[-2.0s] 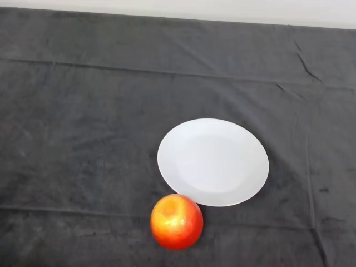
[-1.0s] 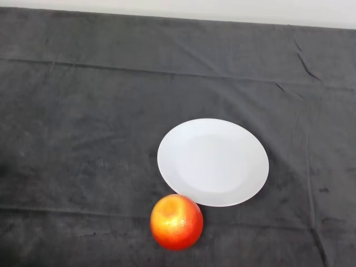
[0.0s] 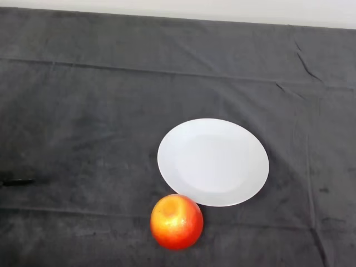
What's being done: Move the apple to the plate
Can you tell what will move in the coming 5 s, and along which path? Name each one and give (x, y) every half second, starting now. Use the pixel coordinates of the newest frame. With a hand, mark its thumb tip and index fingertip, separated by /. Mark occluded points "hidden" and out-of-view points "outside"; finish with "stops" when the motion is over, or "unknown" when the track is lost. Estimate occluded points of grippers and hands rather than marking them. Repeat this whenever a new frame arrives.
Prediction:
red and yellow apple: (177, 222) (177, 222) (177, 222) (177, 222) (177, 222) (177, 222) (177, 222) (180, 213) (186, 207) (194, 195) (200, 166)
black robot hand: (34, 181)/(0, 53) (68, 175)/(18, 47) (96, 203)/(80, 68) (117, 234)/(122, 99) (137, 252)/(154, 115) (153, 266)/(182, 140) (160, 266)/(193, 150) (182, 244)/(207, 192) (189, 239)/(213, 186) (196, 230)/(221, 172) (204, 197)/(227, 142)

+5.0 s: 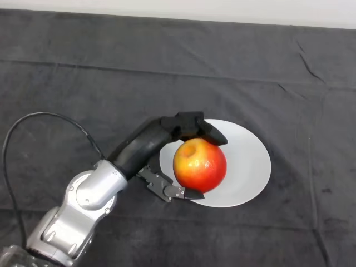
red and yellow apple: (200, 166) (199, 171) (195, 168) (207, 162) (209, 162) (202, 164) (201, 165) (208, 163) stops
black robot hand: (204, 197)/(227, 142) (204, 200)/(226, 150) (200, 196)/(221, 149) (195, 210)/(222, 115) (181, 204)/(201, 93) (139, 155)/(120, 31) (70, 119)/(0, 31) (5, 105)/(0, 33) outside outside outside

